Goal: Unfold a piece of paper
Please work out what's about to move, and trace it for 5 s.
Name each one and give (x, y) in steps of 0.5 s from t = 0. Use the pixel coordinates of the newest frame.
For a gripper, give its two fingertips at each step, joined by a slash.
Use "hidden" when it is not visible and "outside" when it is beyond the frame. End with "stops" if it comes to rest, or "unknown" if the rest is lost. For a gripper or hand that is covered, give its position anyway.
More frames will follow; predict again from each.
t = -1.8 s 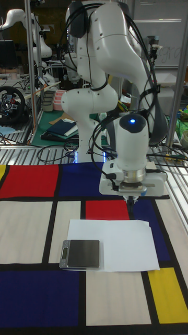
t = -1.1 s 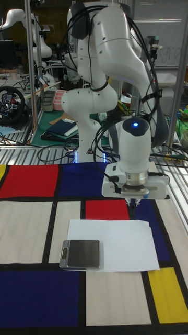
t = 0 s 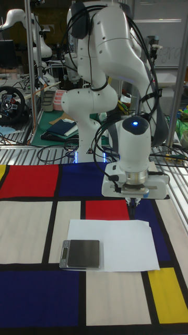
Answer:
robot gripper: (131, 215)/(134, 215) (131, 216)/(134, 216) (131, 217)/(134, 217) (131, 218)/(134, 218) (131, 219)/(134, 219) (131, 220)/(134, 220) (132, 223)/(135, 223) (133, 226)/(136, 226) (134, 229)/(137, 229) (135, 231)/(138, 231) (135, 230)/(138, 230)

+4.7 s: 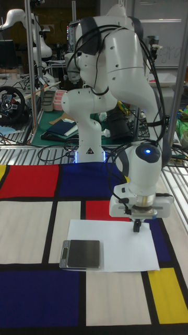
robot gripper: (135, 232)/(138, 232) (136, 228)/(138, 228) (136, 224)/(139, 224) (137, 221)/(140, 221) (137, 224)/(140, 224) (137, 228)/(140, 228) (136, 231)/(139, 231) (135, 230)/(138, 230) (135, 228)/(138, 228) (134, 226)/(137, 226) (134, 224)/(137, 224)

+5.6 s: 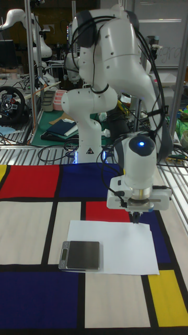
robot gripper: (134, 223)/(137, 223) (128, 220)/(131, 220) (122, 217)/(125, 217) (115, 215)/(119, 215) (114, 215)/(117, 215) (112, 214)/(115, 215) (112, 212)/(115, 212) (111, 209)/(114, 209) stops

